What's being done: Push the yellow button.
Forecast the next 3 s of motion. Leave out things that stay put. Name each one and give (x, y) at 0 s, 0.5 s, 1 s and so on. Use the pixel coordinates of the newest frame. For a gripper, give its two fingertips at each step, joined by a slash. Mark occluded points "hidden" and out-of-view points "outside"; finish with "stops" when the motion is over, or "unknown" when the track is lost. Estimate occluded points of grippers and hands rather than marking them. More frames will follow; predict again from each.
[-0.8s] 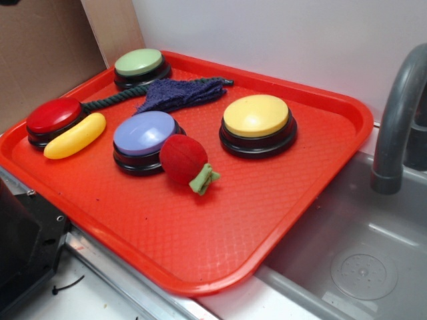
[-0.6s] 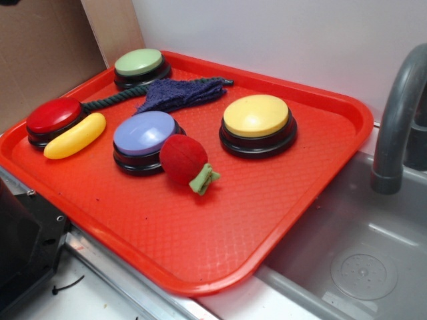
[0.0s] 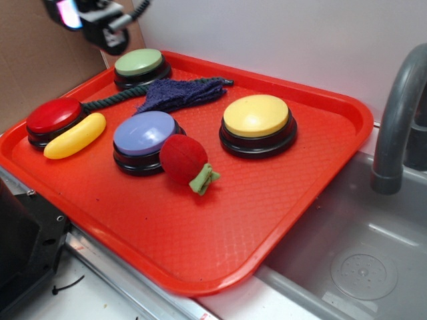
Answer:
robot's right gripper: (92, 33)/(126, 50) (201, 63)/(232, 80) (239, 91)/(270, 114) (252, 101)/(285, 124) (236, 94)/(269, 118) (197, 61)/(231, 83) (176, 61)/(213, 80)

